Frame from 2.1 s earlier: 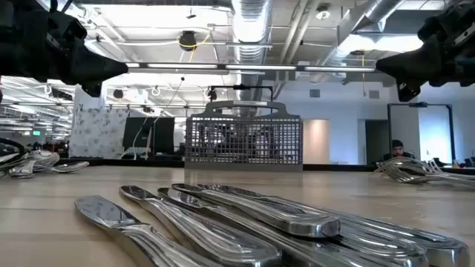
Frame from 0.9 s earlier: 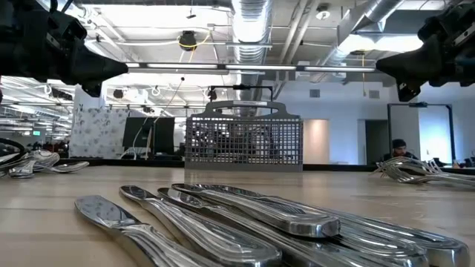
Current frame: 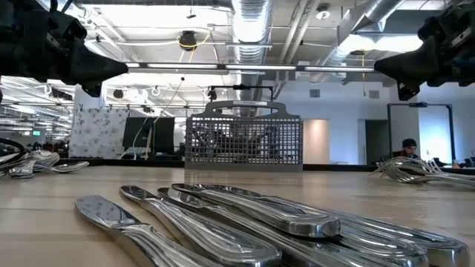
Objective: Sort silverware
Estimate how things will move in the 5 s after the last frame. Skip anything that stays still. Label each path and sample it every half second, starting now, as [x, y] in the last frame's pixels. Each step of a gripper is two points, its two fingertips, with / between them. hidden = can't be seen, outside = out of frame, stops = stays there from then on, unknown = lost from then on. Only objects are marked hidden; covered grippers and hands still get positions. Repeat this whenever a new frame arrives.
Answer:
silver fork: [445, 171] [445, 171] [445, 171] [445, 171] [445, 171] [445, 171] [443, 171] [424, 158] [396, 135] [335, 83] [298, 93]
silver fork: [418, 171] [418, 171] [418, 171] [418, 171] [418, 171] [418, 171] [417, 171] [412, 171] [405, 172] [397, 172] [397, 172]
robot's right gripper: [374, 67]/[374, 68] [376, 29]/[375, 29] [442, 120]/[442, 120] [417, 131]/[420, 133] [423, 147]/[428, 151] [437, 166]/[440, 169] [429, 171]/[431, 174] [427, 170]/[427, 170] [387, 115]/[387, 115] [314, 55]/[314, 55] [291, 68]/[291, 68]

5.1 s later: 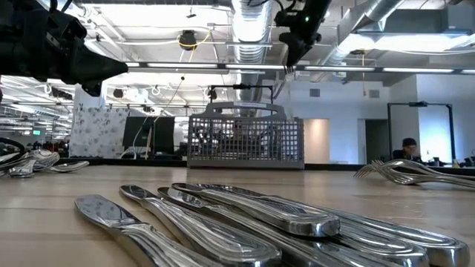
silver fork: [290, 95] [294, 104] [292, 119] [283, 133] stops
silver fork: [397, 172] [397, 172] [397, 172] [397, 172] [397, 172] [389, 169] [372, 161] [341, 142] [310, 123] [294, 116] [301, 125]
robot's right gripper: [291, 63]/[291, 63] [296, 63]/[296, 63] [298, 85]/[299, 85] [343, 61]/[347, 66] [373, 141]/[383, 141] [366, 175]/[379, 175] [358, 154]/[363, 154] [288, 59]/[293, 61] [274, 78]/[278, 79] [287, 69]/[302, 72] [386, 111]/[398, 118]

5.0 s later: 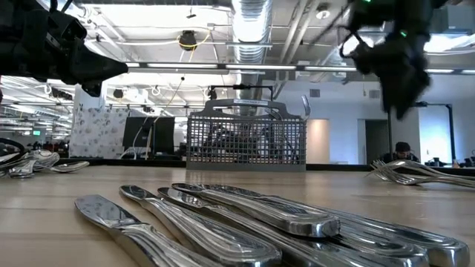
silver fork: [427, 171] [427, 172] [424, 163] [380, 117] [313, 82] [302, 112] [294, 137] stops
silver fork: [424, 177] [422, 177] [420, 177] [419, 177] [419, 177] [419, 177] [419, 177] [419, 177] [414, 177] [377, 133] [318, 59]
silver fork: [422, 178] [420, 178] [418, 178] [416, 178] [416, 178] [416, 178] [416, 178] [416, 178] [410, 178] [400, 179] [397, 179]
silver fork: [429, 179] [428, 179] [426, 179] [424, 179] [424, 179] [424, 179] [424, 179] [424, 179] [429, 180] [450, 190] [469, 202]
robot's right gripper: [386, 111]/[398, 118] [404, 154]/[422, 162] [407, 163]/[408, 164] [353, 96]/[353, 96] [302, 41]/[302, 41] [294, 66]/[295, 66] [321, 37]/[328, 42] [387, 119]/[390, 128] [397, 172]/[403, 172] [377, 129]/[377, 129] [294, 44]/[294, 44]

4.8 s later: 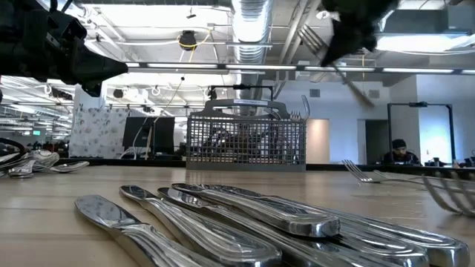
silver fork: [301, 125] [301, 125] [301, 125] [301, 125] [301, 125] [301, 125] [301, 125] [301, 125] [304, 126] [309, 126] [311, 127]
silver fork: [335, 66] [292, 47] [286, 104] [292, 129] stops
silver fork: [397, 179] [397, 179] [397, 179] [397, 179] [397, 179] [378, 157] [301, 68] [288, 72] [281, 114] [286, 123] [288, 127]
robot's right gripper: [322, 66]/[322, 66] [288, 40]/[288, 40] [284, 89]/[287, 90] [316, 30]/[321, 44] [386, 143]/[393, 150] [385, 193]/[387, 193] [288, 39]/[288, 39] [279, 72]/[279, 72] [284, 99]/[287, 101] [326, 59]/[333, 66] [423, 146]/[426, 148]

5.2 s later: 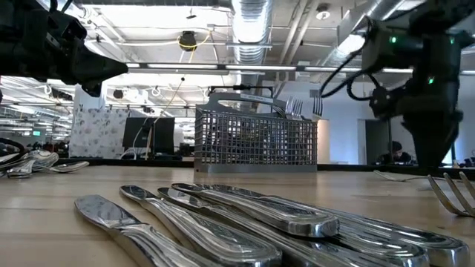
silver fork: [423, 178] [389, 128] [303, 64] [307, 82] [307, 102] [305, 117] [303, 131] [301, 134] stops
robot's right gripper: [420, 172]/[426, 173] [369, 126]/[369, 126] [296, 40]/[296, 40] [308, 77]/[308, 77] [300, 93]/[301, 94] [283, 53]/[286, 57] [243, 119]/[245, 120] [231, 122]/[231, 122] [244, 125]/[244, 125] [253, 102]/[253, 102] [421, 122]/[403, 128]

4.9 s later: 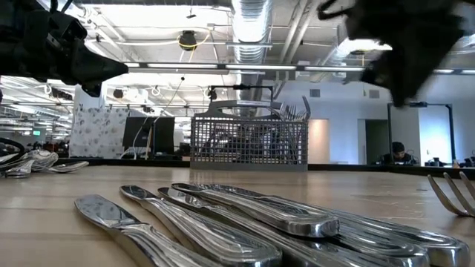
silver fork: [471, 203] [471, 203] [439, 168] [345, 107] [285, 99] [291, 128] stops
robot's left gripper: [127, 72]/[127, 72] [127, 72]/[127, 72] [127, 72]/[127, 72] [127, 72]/[127, 72] [127, 72]/[127, 72] [127, 72]/[127, 72] [127, 72]/[127, 72] [127, 72]/[127, 72] [114, 47]/[114, 47] outside outside
robot's right gripper: [404, 102]/[394, 109] outside [457, 169]/[455, 169] [274, 53]/[275, 53] [286, 89]/[286, 89] [292, 98]/[295, 99] [291, 43]/[297, 49] [292, 31]/[295, 44] [298, 72]/[301, 83] [307, 126]/[305, 129] [307, 137]/[303, 140]

